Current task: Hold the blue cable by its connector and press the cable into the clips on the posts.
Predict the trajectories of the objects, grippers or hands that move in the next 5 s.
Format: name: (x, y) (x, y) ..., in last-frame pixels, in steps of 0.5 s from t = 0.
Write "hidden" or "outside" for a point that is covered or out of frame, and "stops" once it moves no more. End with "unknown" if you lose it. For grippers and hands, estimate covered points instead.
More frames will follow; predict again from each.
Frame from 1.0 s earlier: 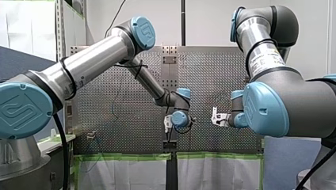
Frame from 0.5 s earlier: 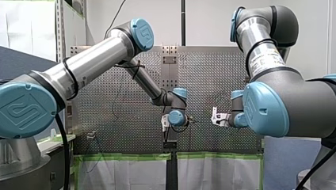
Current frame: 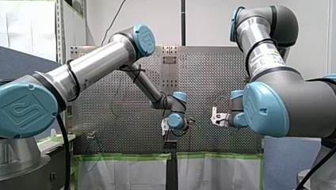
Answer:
robot's left gripper: (186, 125) (189, 118) (185, 117) (185, 115) (183, 117) (187, 120) (190, 123) (190, 123) (190, 122) (188, 122) (190, 114)

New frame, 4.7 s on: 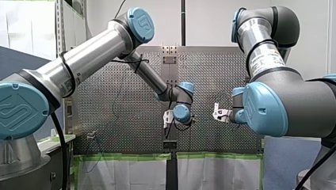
robot's left gripper: (189, 120) (191, 109) (184, 99) (178, 92) (171, 88) (163, 85) (157, 86) (154, 103) stops
robot's right gripper: (222, 117) (222, 117) (222, 117) (222, 117) (222, 117) (223, 117) (225, 107) (226, 95) stops

